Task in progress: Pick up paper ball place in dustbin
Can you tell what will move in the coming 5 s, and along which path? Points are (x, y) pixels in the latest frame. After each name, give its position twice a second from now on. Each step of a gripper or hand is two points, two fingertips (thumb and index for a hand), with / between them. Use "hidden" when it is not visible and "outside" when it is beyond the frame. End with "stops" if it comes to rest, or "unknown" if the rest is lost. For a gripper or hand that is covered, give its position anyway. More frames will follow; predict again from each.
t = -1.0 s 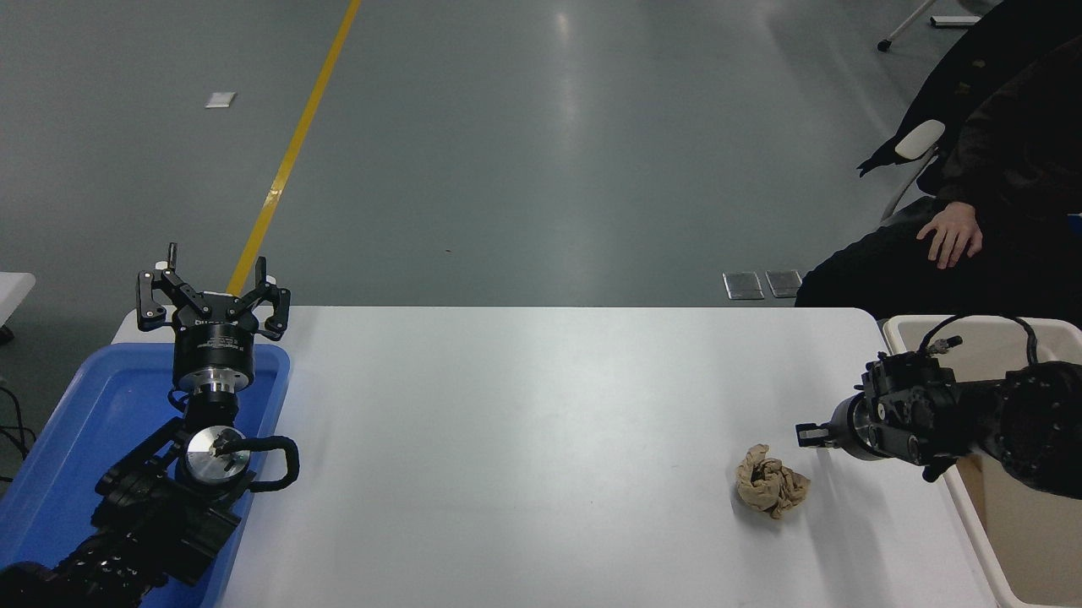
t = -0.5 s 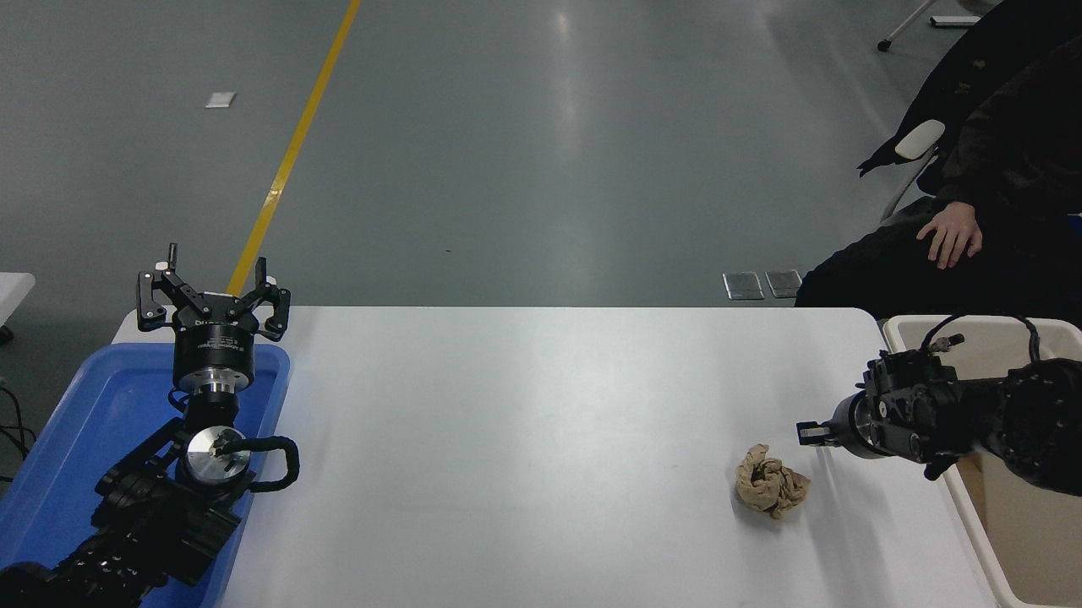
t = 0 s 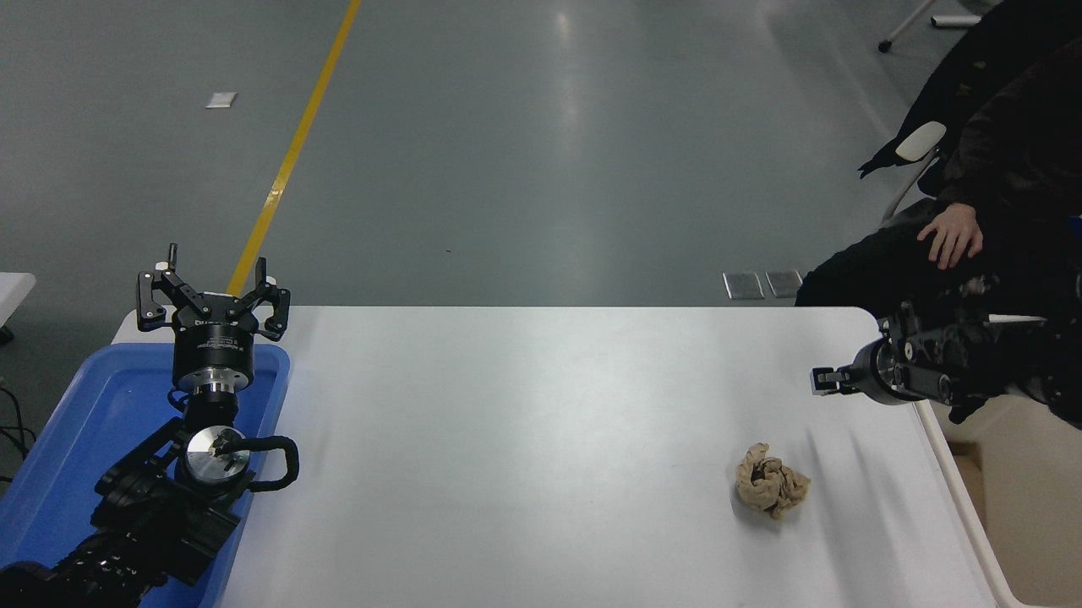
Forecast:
crumpled brown paper ball: (773, 485) (773, 485) (773, 485) (773, 485) (773, 485) (773, 485) (773, 485) (773, 485) (772, 484) (766, 483) (797, 391)
human hand on the right: (918, 238)/(930, 260) (918, 235)/(930, 257) outside (927, 241)/(939, 265) (921, 239)/(932, 261) (918, 237)/(930, 260) (916, 236)/(930, 260) (917, 236)/(930, 260) (920, 235)/(931, 257) (930, 225)/(940, 240) (912, 124)/(900, 134)
robot's right gripper: (815, 394)/(883, 393) (830, 323)/(908, 328) (763, 332)/(845, 333) (723, 372)/(801, 375) (692, 424)/(762, 426) (689, 459)/(754, 455) (697, 466)/(761, 461) (731, 464)/(793, 451) (738, 478)/(798, 465) (759, 472)/(759, 472) (792, 387)/(792, 387)

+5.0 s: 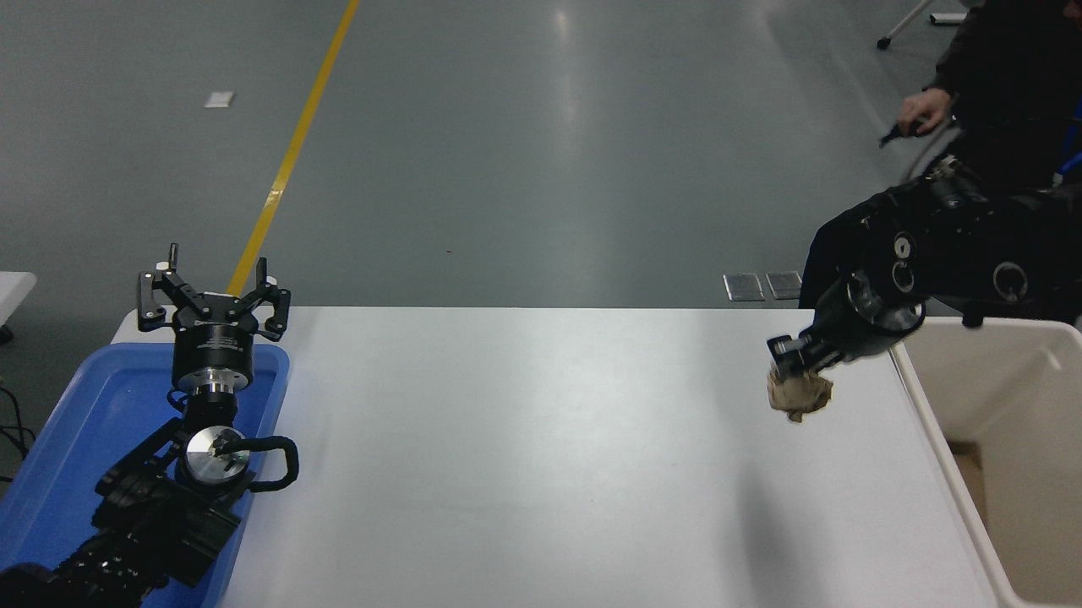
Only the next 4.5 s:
crumpled brown paper ball: (798, 388) (847, 322) (964, 312) (1056, 344) (1014, 390) (979, 417) hidden hidden hidden hidden
human hand on the left: outside outside outside (717, 61)/(700, 61) (685, 51)/(666, 54) outside outside outside (200, 73)/(196, 88) outside
human hand on the right: (911, 122)/(899, 132) (916, 96)/(911, 108) (892, 109)/(891, 127) (831, 135)/(836, 160) (644, 149)/(653, 160) (407, 105)/(415, 117) (299, 113)/(308, 126) (39, 98)/(44, 115) outside outside
robot's right gripper: (793, 385)/(793, 385) (841, 303)/(841, 303) (1000, 283)/(1000, 283) outside (1023, 385)/(1023, 385) (979, 389)/(1030, 442) (1025, 376)/outside (962, 293)/(1036, 323) (760, 338)/(834, 348) (733, 365)/(813, 364)

